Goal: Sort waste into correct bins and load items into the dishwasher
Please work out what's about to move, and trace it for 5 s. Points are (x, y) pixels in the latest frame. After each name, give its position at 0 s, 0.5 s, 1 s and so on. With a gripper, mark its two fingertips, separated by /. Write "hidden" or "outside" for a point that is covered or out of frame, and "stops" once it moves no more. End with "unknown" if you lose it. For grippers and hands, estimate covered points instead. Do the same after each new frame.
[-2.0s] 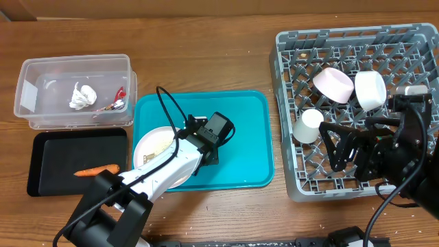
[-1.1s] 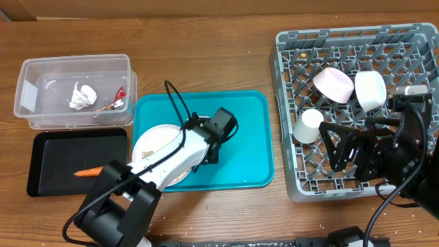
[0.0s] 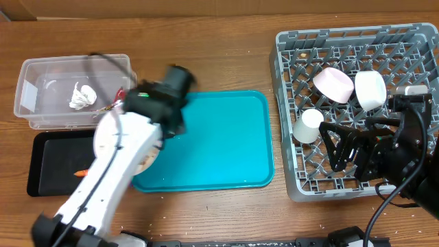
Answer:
pale pink plate: (128, 142) (91, 139) (82, 138) (74, 137) (97, 114) (200, 51) (282, 61) (301, 79) (303, 80) (303, 77) (303, 75)
rice and peanut food scraps: (128, 150) (95, 154) (89, 163) (85, 166) (83, 165) (82, 163) (82, 163) (82, 163) hidden hidden hidden
robot's left gripper: (160, 130)/(160, 130) (119, 117)/(120, 117) (98, 126)/(98, 126) (63, 134)/(63, 134) (86, 122)/(86, 122) (207, 64)/(207, 64) (296, 70)/(296, 70) (286, 68)/(299, 67) (241, 84)/(266, 80) (125, 124)/(171, 128) (104, 135)/(154, 139)
robot's right gripper: (321, 126)/(365, 120) (321, 126)/(365, 119) (321, 126)/(365, 120) (321, 126)/(365, 120) (321, 126)/(365, 120) (321, 126)/(365, 120) (321, 126)/(365, 120) (321, 126)/(365, 120) (321, 126)/(365, 120) (321, 126)/(365, 119) (321, 143)/(363, 137)

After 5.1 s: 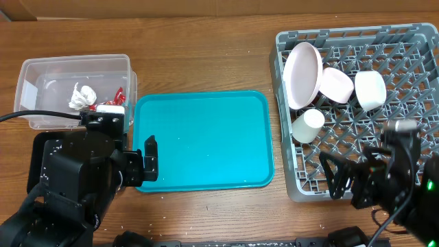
robot's left gripper: (104, 136)/(153, 139) (103, 136)/(153, 139) (103, 136)/(153, 139) (103, 136)/(153, 139) (87, 141)/(137, 138) (113, 145)/(156, 152) (134, 149)/(171, 158) stops
robot's right gripper: (322, 154)/(364, 148) (311, 148)/(348, 142) (298, 145)/(330, 137) stops

